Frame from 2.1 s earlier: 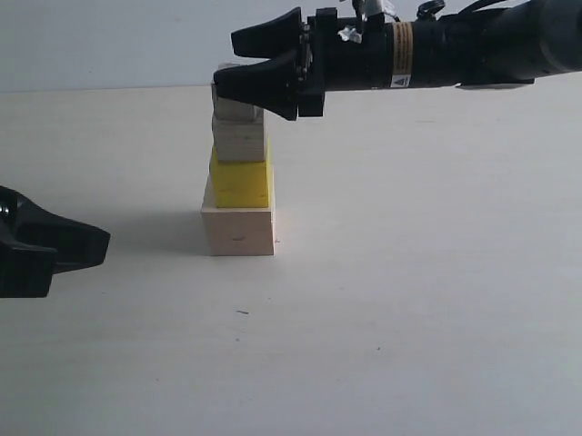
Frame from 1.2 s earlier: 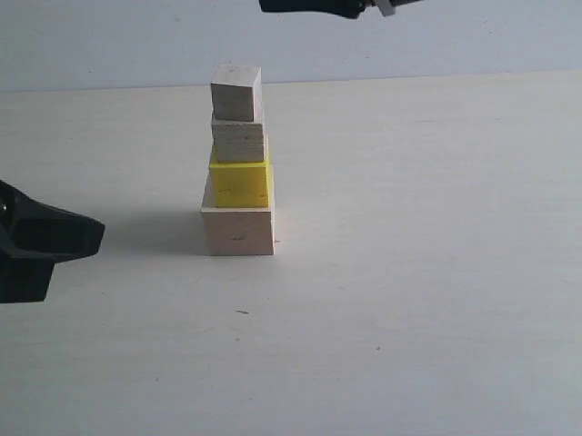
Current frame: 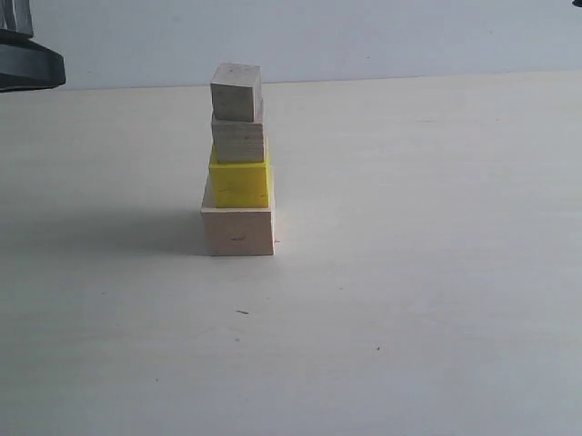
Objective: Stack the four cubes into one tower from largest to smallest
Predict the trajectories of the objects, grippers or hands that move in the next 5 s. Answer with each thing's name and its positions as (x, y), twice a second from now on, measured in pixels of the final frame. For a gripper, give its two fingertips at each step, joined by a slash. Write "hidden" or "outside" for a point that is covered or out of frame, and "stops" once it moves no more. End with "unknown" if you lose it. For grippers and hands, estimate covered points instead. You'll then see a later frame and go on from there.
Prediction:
robot's left gripper: (66, 70)/(67, 69) (64, 55)/(65, 55) (121, 88)/(122, 88) (166, 87)/(167, 87) (192, 91)/(192, 90) (198, 81)/(199, 81) (203, 86)/(204, 86) (207, 91)/(208, 91) (209, 95)/(209, 95) stops
robot's right gripper: outside (446, 126)/(446, 126) (373, 63)/(373, 63) (308, 83)/(309, 84) (296, 73)/(296, 74) (289, 91)/(289, 91) (264, 97)/(265, 97) (260, 86)/(260, 86) (265, 87)/(265, 87) (271, 81)/(271, 81) (265, 78)/(265, 79)

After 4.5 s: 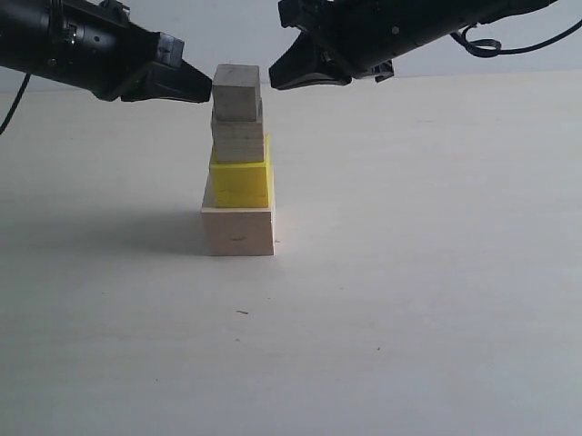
robot's left gripper: (209, 95)/(210, 95) (210, 97)/(210, 97) (210, 101)/(211, 101) (202, 102)/(202, 102) (199, 98)/(200, 98) (197, 94)/(197, 94) (197, 92)/(197, 92) (202, 98)/(202, 98) (209, 95)/(209, 95) (208, 95)/(208, 95) (122, 14)/(122, 14)
robot's right gripper: (271, 81)/(271, 81) (265, 78)/(265, 79) (253, 85)/(254, 85) (264, 83)/(265, 84) (266, 85)/(267, 86) (258, 93)/(259, 93) (258, 96)/(259, 96) (259, 96)/(260, 96) (260, 96)/(260, 96) (265, 100)/(265, 100) outside

